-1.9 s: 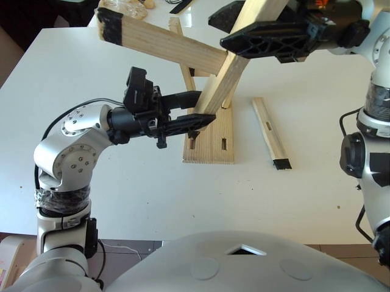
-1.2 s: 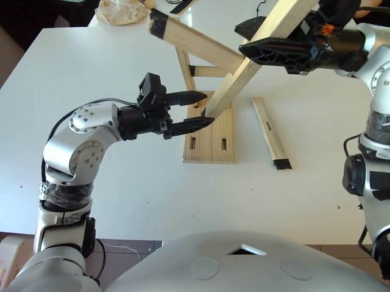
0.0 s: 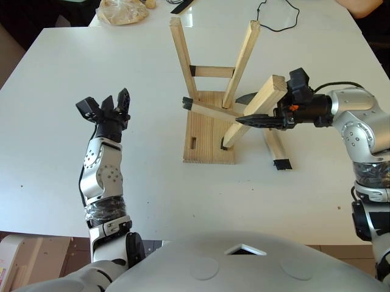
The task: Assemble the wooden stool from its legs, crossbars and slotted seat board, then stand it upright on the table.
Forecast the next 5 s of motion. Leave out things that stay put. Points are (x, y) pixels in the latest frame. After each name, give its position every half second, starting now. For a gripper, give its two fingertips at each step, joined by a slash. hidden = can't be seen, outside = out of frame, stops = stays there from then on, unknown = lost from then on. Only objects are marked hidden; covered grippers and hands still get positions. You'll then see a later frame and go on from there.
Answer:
slotted wooden seat board: (209, 127) (213, 128) (209, 124) (205, 121) (208, 120) stops
wooden stool leg: (241, 64) (245, 65) (241, 62) (237, 59) (236, 57) stops
short wooden crossbar: (212, 71) (216, 72) (213, 69) (210, 66) (208, 65) (208, 64) (208, 64) (208, 64) (208, 64) hidden hidden
wooden stool leg: (253, 112) (253, 114) (247, 113) (240, 112) (243, 109) (246, 107) stops
short wooden crossbar: (213, 111) (214, 119) (208, 117) (203, 115) (206, 113) (210, 112) stops
wooden stool leg: (271, 133) (271, 133) (271, 133) (271, 133) (271, 133) (272, 131) (282, 102) (301, 33) (308, 19) (240, 40) (190, 46)
left gripper: (126, 88)/(112, 95) (135, 92)/(121, 99) (139, 92)/(125, 99) (142, 92)/(130, 99) (143, 98)/(130, 104) (143, 104)/(130, 111) (137, 86)/(125, 92) (119, 31)/(110, 38) outside (233, 51)/(222, 6) (238, 47)/(228, 13)
right gripper: (235, 119)/(235, 100) (236, 123)/(235, 106) (231, 127)/(235, 110) (225, 131)/(235, 114) (247, 129)/(261, 120) (264, 133)/(281, 130) (273, 111)/(291, 108) (298, 32)/(314, 31) (289, 2)/(301, 0) (253, 71)/(262, 48) (232, 117)/(241, 82)

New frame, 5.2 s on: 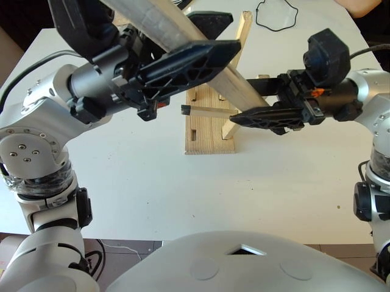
slotted wooden seat board: (210, 119) (210, 119) (210, 119) (210, 119) (210, 119) (204, 121) (218, 127) (226, 130) (213, 122) (209, 121) (206, 120)
wooden stool leg: (182, 56) (182, 56) (182, 56) (182, 56) (182, 56) (179, 57) (179, 69) (193, 68) (181, 60) (174, 59) (169, 60)
wooden stool leg: (235, 55) (235, 55) (235, 55) (235, 55) (235, 55) (233, 58) (233, 58) (248, 62) (235, 56) (228, 54) (222, 53)
short wooden crossbar: hidden hidden (208, 64) (208, 64) (208, 64) (205, 66) (206, 72) (221, 74) (208, 66) (201, 65) (195, 64)
wooden stool leg: (246, 107) (246, 107) (246, 107) (246, 107) (246, 107) (238, 111) (266, 109) (276, 116) (255, 108) (249, 105) (247, 103)
short wooden crossbar: (210, 112) (210, 112) (210, 112) (210, 112) (210, 112) (201, 115) (229, 122) (237, 126) (217, 116) (212, 114) (211, 112)
wooden stool leg: (186, 44) (186, 44) (131, 26) (148, 65) (165, 105) (155, 115) (175, 124) (185, 125) (175, 113) stops
left gripper: (241, 44)/(233, 17) (238, 41)/(230, 16) (146, 0)/(125, 0) (165, 54)/(151, 45) (185, 108)/(177, 91) (175, 119)/(169, 102) (193, 127)/(188, 110) (203, 132)/(200, 113) (193, 119)/(190, 102) stops
right gripper: (229, 118)/(239, 83) (227, 116)/(238, 82) (263, 44)/(259, 6) (265, 29)/(267, 3) (266, 15)/(275, 0) (264, 18)/(274, 0) (263, 24)/(274, 6) (260, 36)/(272, 19) (255, 48)/(267, 32) (276, 8)/(288, 5) (212, 48)/(216, 46)

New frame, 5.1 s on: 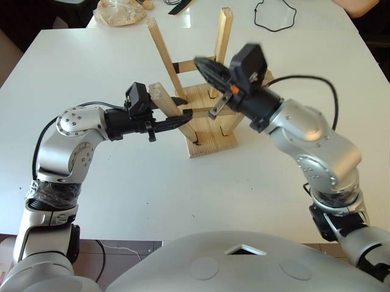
slotted wooden seat board: (206, 120) (206, 119) (208, 117) (206, 116) (197, 115) (198, 117) (199, 117) (200, 116) (201, 116) (203, 116) (205, 117)
wooden stool leg: (168, 60) (168, 60) (172, 57) (172, 55) (163, 55) (166, 54) (168, 54) (168, 54) (169, 54) (172, 54) (174, 55)
wooden stool leg: (247, 103) (247, 100) (250, 99) (248, 97) (232, 100) (230, 104) (232, 104) (233, 103) (235, 101) (238, 102) (240, 104)
short wooden crossbar: (211, 112) (211, 113) (214, 111) (213, 110) (198, 111) (196, 113) (197, 112) (198, 112) (200, 111) (203, 111) (205, 113)
wooden stool leg: (174, 113) (175, 113) (182, 110) (179, 108) (163, 106) (160, 107) (162, 106) (163, 106) (166, 105) (169, 106) (171, 108)
left gripper: (191, 117)/(188, 102) (194, 118)/(189, 102) (201, 116)/(196, 100) (198, 115)/(194, 99) (181, 116)/(176, 99) (161, 114)/(152, 100) (127, 103)/(116, 99) (97, 105)/(92, 104) (122, 101)/(119, 101) (155, 102)/(152, 102) (169, 43)/(166, 43)
right gripper: (194, 60)/(197, 58) (194, 107)/(196, 105) (202, 57)/(204, 55) (279, 64)/(282, 62) (242, 68)/(245, 66) (256, 62)/(258, 60) (292, 75)/(295, 74) (323, 79)/(326, 78) (288, 89)/(291, 88) (251, 93)/(254, 91) (240, 36)/(243, 35)

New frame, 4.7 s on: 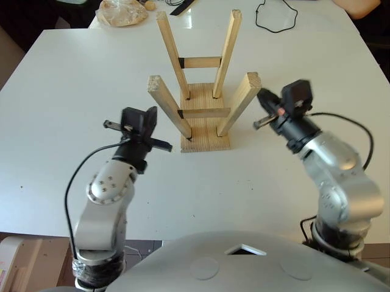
slotted wooden seat board: (204, 117) (205, 117) (206, 117) (206, 117) (205, 117) (207, 126) (208, 134) (208, 136) (210, 136) (211, 138) (214, 145)
wooden stool leg: (174, 55) (174, 55) (174, 55) (175, 56) (175, 54) (199, 59) (220, 64) (230, 71) (233, 71) (236, 75) (242, 87)
wooden stool leg: (227, 54) (227, 53) (227, 53) (228, 54) (229, 52) (247, 76) (262, 98) (260, 113) (264, 113) (265, 112) (267, 102)
short wooden crossbar: (200, 62) (200, 62) (200, 62) (202, 63) (202, 61) (221, 75) (237, 88) (240, 99) (242, 99) (245, 100) (248, 101)
wooden stool leg: (239, 104) (241, 103) (242, 104) (243, 104) (241, 105) (219, 125) (195, 141) (174, 142) (176, 141) (176, 136) (175, 113)
short wooden crossbar: (204, 113) (206, 113) (207, 114) (207, 115) (205, 114) (191, 119) (177, 122) (168, 114) (170, 114) (173, 112) (181, 105)
wooden stool leg: (170, 108) (171, 108) (172, 109) (172, 109) (171, 108) (163, 103) (156, 97) (157, 90) (160, 89) (164, 90) (176, 93)
left gripper: (156, 106)/(153, 107) (177, 0)/(174, 0) (191, 40)/(189, 38) (186, 38)/(185, 36) (124, 95)/(121, 93) (158, 121)/(156, 119) (176, 138)/(175, 136) (146, 130)/(145, 128) (170, 169)/(169, 166) (172, 165)/(171, 163) (166, 162)/(165, 160)
right gripper: (257, 91)/(259, 88) (229, 0)/(232, 0) (218, 37)/(220, 34) (219, 37)/(221, 34) (250, 58)/(252, 55) (227, 109)/(229, 107) (215, 151)/(215, 149) (242, 151)/(242, 148) (254, 132)/(255, 130) (255, 138)/(256, 136) (265, 149)/(266, 147)

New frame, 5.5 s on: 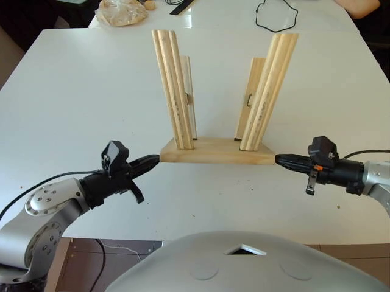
slotted wooden seat board: (218, 151) (205, 136) (203, 133) (203, 133) (203, 133) (212, 131) (222, 118) (227, 55) (215, 9) (218, 15) (221, 21)
wooden stool leg: (249, 99) (245, 93) (244, 92) (244, 92) (244, 92) (247, 97) (250, 100) hidden (248, 17) (245, 27) (243, 38)
wooden stool leg: (268, 91) (253, 85) (250, 83) (250, 83) (250, 83) (256, 81) (261, 79) hidden (260, 46) (257, 57) (255, 68)
wooden stool leg: (174, 89) (178, 77) (179, 74) (179, 74) (179, 74) (183, 74) (187, 73) hidden (186, 56) (187, 64) (188, 72)
wooden stool leg: (189, 97) (188, 102) (188, 103) (188, 103) (188, 103) (191, 104) (194, 105) hidden hidden hidden hidden
left gripper: (160, 159)/(159, 156) (173, 151)/(173, 148) (146, 150)/(144, 148) (156, 151)/(151, 139) (168, 146)/(160, 126) (174, 145)/(167, 129) (177, 134)/(170, 121) (166, 75)/(159, 73) (147, 13)/(155, 34) (137, 35)/(141, 50) (127, 56)/(127, 66)
right gripper: (275, 160)/(275, 157) (262, 145)/(263, 143) (266, 149)/(267, 145) (250, 163)/(253, 149) (239, 158)/(247, 140) (243, 155)/(251, 139) (248, 147)/(258, 133) (263, 98)/(273, 94) (288, 3)/(279, 17) (295, 16)/(297, 29) (303, 30)/(314, 42)

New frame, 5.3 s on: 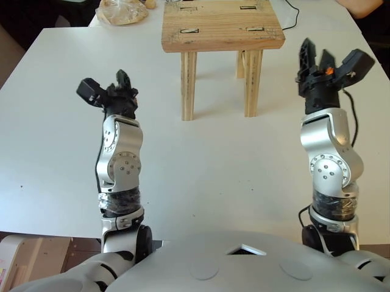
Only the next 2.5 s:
left gripper: (121, 69)/(118, 75) (97, 0)/(64, 0) (177, 0)/(138, 0) (173, 0)/(130, 0) (169, 0)/(123, 0) (166, 0)/(119, 0)
right gripper: (307, 38)/(325, 49) (329, 0)/(363, 0) (259, 0)/(302, 0) (253, 0)/(302, 0) (253, 0)/(304, 0) (259, 0)/(309, 0)

